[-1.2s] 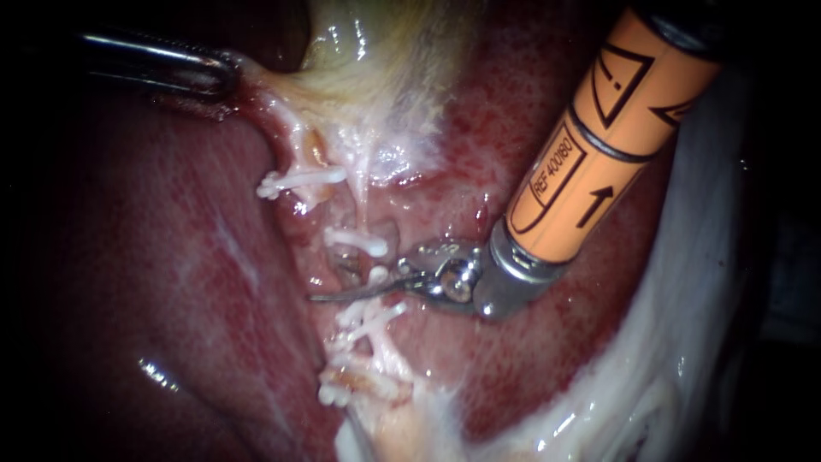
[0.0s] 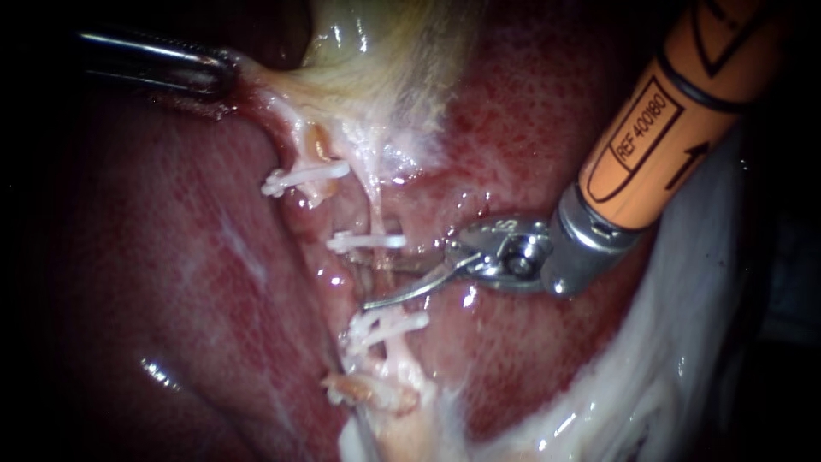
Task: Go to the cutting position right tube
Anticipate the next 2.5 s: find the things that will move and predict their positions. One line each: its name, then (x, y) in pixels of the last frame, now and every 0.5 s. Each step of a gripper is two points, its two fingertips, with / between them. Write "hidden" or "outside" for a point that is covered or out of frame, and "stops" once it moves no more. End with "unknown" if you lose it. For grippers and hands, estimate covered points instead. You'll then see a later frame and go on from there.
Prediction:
thin pale tube with white clips: (384, 269) (373, 272) (363, 272) (355, 270) (357, 268) (365, 269)
right gripper: (362, 307)/(351, 262) (357, 314)/(354, 275) (331, 316)/(323, 279) (295, 314)/(279, 277) (284, 304)/(270, 268) (290, 305)/(274, 269)

